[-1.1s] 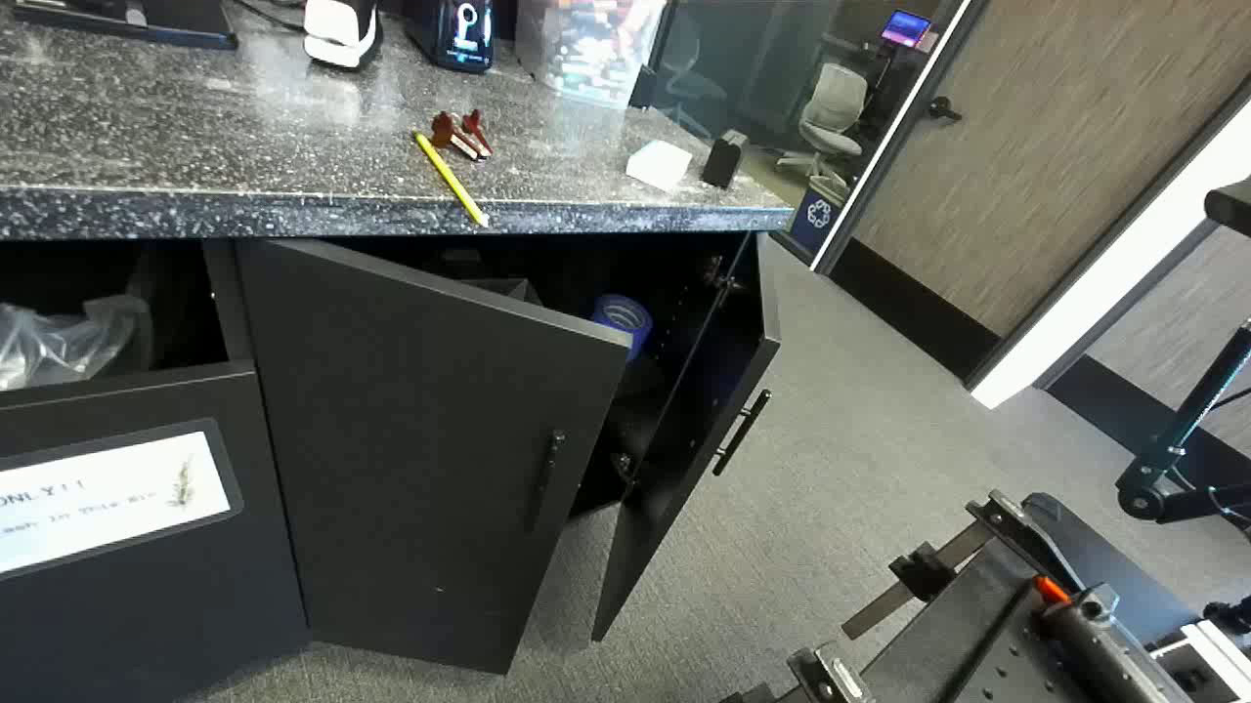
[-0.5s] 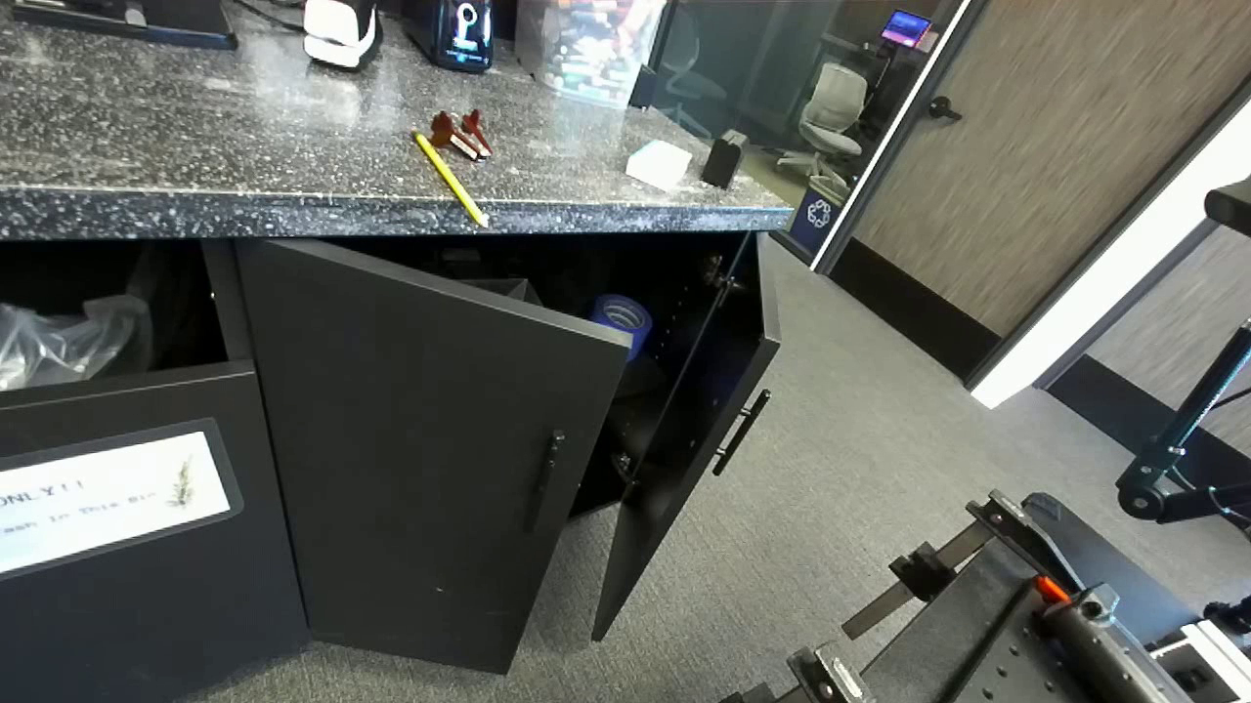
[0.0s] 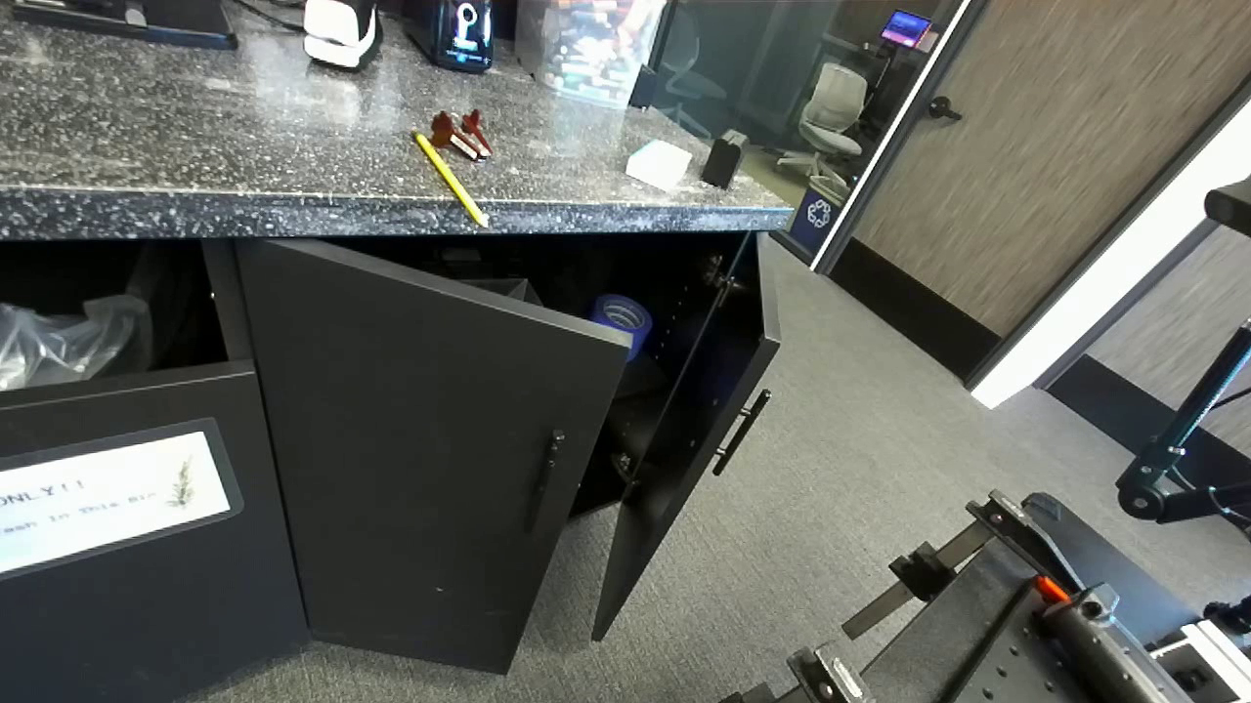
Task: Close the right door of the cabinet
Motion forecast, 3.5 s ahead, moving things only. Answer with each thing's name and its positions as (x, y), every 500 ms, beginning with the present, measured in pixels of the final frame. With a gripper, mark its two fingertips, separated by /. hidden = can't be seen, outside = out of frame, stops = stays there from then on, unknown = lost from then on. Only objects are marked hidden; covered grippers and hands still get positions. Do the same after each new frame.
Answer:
black cabinet door with handle: (688, 430) (688, 430) (688, 430) (688, 430) (688, 430) (682, 430) (662, 425) (637, 412)
gripper: outside outside (1162, 313)/(1145, 324) (918, 405)/(876, 442) (853, 387)/(809, 418) (798, 364)/(753, 392) (744, 339)/(696, 365) (690, 309)/(637, 330)

